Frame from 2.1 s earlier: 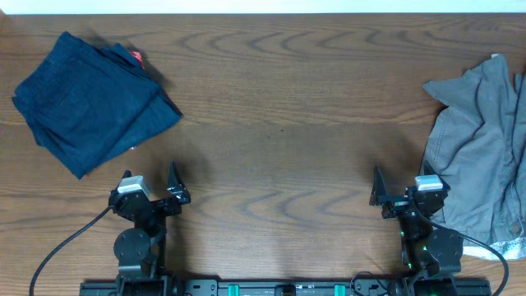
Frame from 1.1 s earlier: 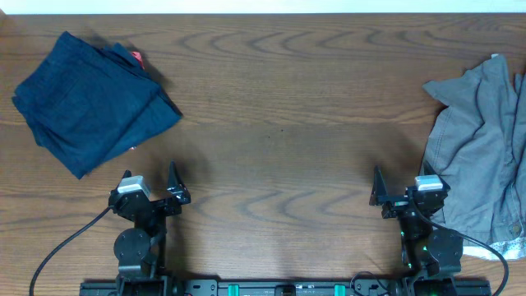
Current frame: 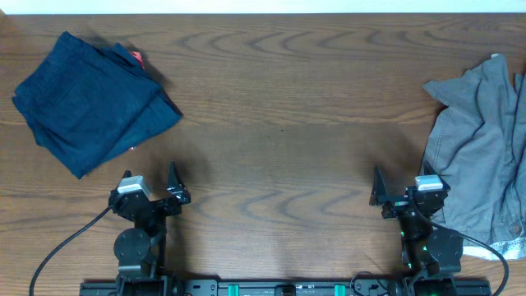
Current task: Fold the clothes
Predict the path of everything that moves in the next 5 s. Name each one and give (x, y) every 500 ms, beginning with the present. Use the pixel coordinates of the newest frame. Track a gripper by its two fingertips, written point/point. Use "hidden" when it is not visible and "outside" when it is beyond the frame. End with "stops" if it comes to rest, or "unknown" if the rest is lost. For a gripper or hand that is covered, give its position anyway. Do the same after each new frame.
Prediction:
grey shorts: (485, 158) (485, 158) (485, 158) (483, 157) (479, 153) (474, 150) (459, 143) (455, 141) (426, 144) (390, 146) (368, 148)
robot's left gripper: (131, 172)/(173, 164) (131, 181)/(173, 170) (133, 176)/(175, 165) (135, 176)/(177, 166) (136, 176)/(178, 166) (136, 176)/(178, 165) (136, 166)/(178, 155) (149, 157)/(189, 149) (150, 158)/(190, 150) (150, 155)/(190, 147) (178, 147)/(214, 140)
robot's right gripper: (377, 167)/(423, 163) (387, 176)/(432, 180) (395, 179)/(438, 186) (425, 212)/(448, 221) (428, 212)/(428, 212) (407, 184)/(407, 184) (313, 157)/(314, 157) (339, 170)/(357, 171) (356, 178)/(356, 178) (253, 155)/(282, 140) (341, 158)/(380, 163)

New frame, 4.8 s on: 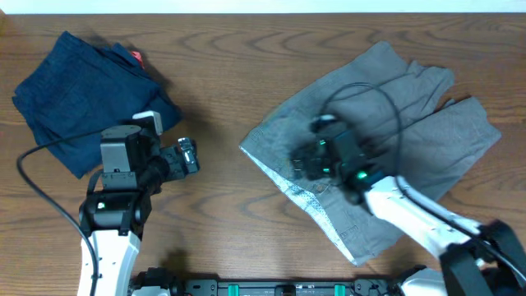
grey shorts: (368, 148) (368, 148) (369, 147) (354, 138) (317, 117) (310, 113) (310, 113) (310, 115) (309, 122) stops
robot's left gripper: (158, 150)/(196, 142) (217, 149)/(249, 146) (248, 144)/(260, 144) (232, 76)/(235, 76) (199, 135)/(233, 125) (213, 189)/(246, 169) (233, 206)/(257, 181) (244, 190)/(250, 182) (226, 202)/(237, 193) (221, 202)/(234, 193) (225, 211)/(249, 192)
robot's right gripper: (297, 156)/(332, 151) (376, 163)/(416, 177) (381, 168)/(421, 182) (381, 165)/(421, 180) (387, 163)/(425, 180) (415, 166)/(448, 194) (416, 169)/(448, 197) (415, 170)/(448, 199) (405, 185)/(434, 211) (401, 180)/(423, 204) (405, 175)/(423, 196)

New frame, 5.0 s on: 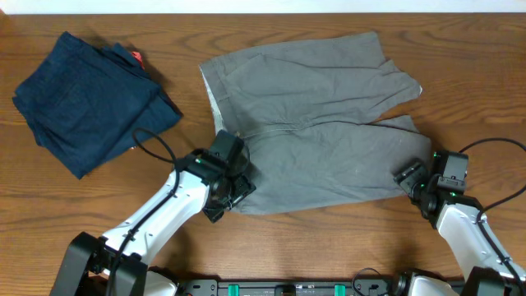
grey shorts: (309, 124) (309, 124) (307, 133) (304, 129) (309, 130) (319, 129) (313, 130) (307, 127) stops
robot's left gripper: (225, 211)/(249, 192) (227, 209)/(238, 200) (226, 214)/(227, 214) (218, 182)/(218, 182) (215, 163)/(216, 163) (210, 166)/(211, 166) (209, 142)/(209, 141) (184, 137)/(197, 119) (177, 158)/(199, 132) (193, 159)/(217, 135) (212, 152)/(213, 152)
robot's right gripper: (405, 175)/(423, 196) (414, 185)/(414, 185) (411, 202)/(411, 202) (441, 161)/(441, 161) (458, 140)/(458, 140) (462, 117)/(462, 117) (413, 76)/(413, 76) (370, 64)/(388, 67) (379, 100)/(396, 103) (376, 124)/(400, 127) (365, 102)/(374, 103)

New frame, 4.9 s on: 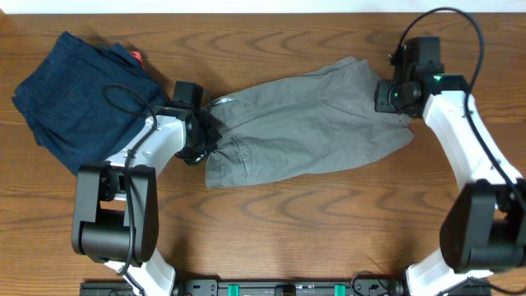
grey shorts: (307, 126) (290, 131) (277, 136) (279, 138) (299, 134) (294, 135) (290, 137) (282, 140) (265, 147) stops
robot's left gripper: (211, 150)/(212, 149) (203, 130)/(203, 129) (196, 133)/(197, 132) (167, 142)/(189, 131) (179, 152)/(211, 134) (205, 169)/(234, 151) (226, 170)/(230, 168) (201, 144)/(202, 144) (219, 133)/(220, 132) (222, 128)/(223, 128) (250, 132)/(252, 132)
robot's right gripper: (376, 99)/(389, 100) (298, 152)/(304, 151) (245, 167)/(252, 164) (285, 156)/(300, 155) (324, 136)/(344, 135) (324, 136)/(344, 135) (326, 136)/(344, 135) (278, 152)/(288, 150) (232, 172)/(247, 164) (327, 122)/(345, 120) (320, 155)/(333, 153)

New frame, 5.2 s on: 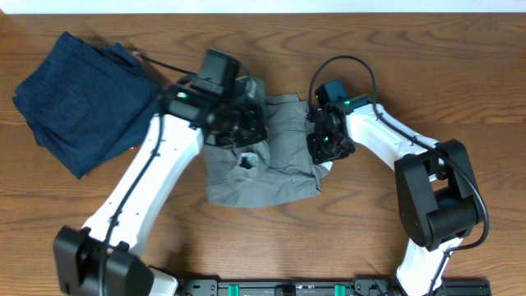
grey shorts: (263, 149) (267, 152) (267, 152) (267, 157) (284, 137) (282, 137) (283, 139) (237, 120) (120, 67) (97, 86) (103, 89)
robot's left gripper: (267, 136)/(268, 135) (280, 124)/(302, 122) (236, 92)/(258, 87) (227, 142)/(248, 138) (230, 177)/(251, 172) (221, 120)/(256, 118) (243, 126)/(264, 125) (245, 124)/(246, 123) (91, 50)/(92, 49) (32, 112)/(57, 94) (28, 93)/(56, 65)
robot's right gripper: (312, 160)/(325, 157) (343, 144)/(366, 144) (288, 150)/(307, 146) (285, 201)/(304, 196) (326, 140)/(348, 137) (326, 141)/(350, 138) (325, 143)/(350, 139) (329, 146)/(355, 142) (345, 130)/(374, 128) stops

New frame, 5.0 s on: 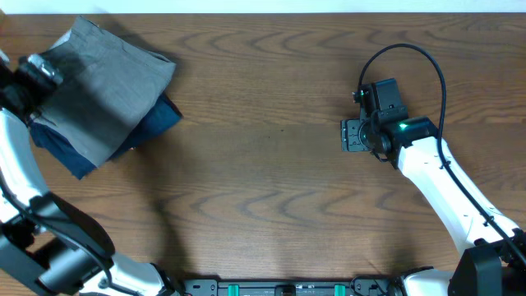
robot's left gripper: (28, 93)/(56, 65) (48, 96)/(74, 68) (51, 101)/(75, 74) (125, 78)/(163, 63) (154, 157)/(198, 150) (132, 164)/(180, 158) (130, 215)/(178, 210) (131, 221)/(178, 216) stops
robot's right gripper: (346, 133)/(375, 131) (348, 142)/(377, 140) (342, 139)/(378, 137) (362, 115)/(400, 122) (384, 154)/(424, 165) (395, 160)/(440, 165) (387, 205)/(431, 211) (388, 200)/(433, 204) (371, 171)/(417, 160) stops

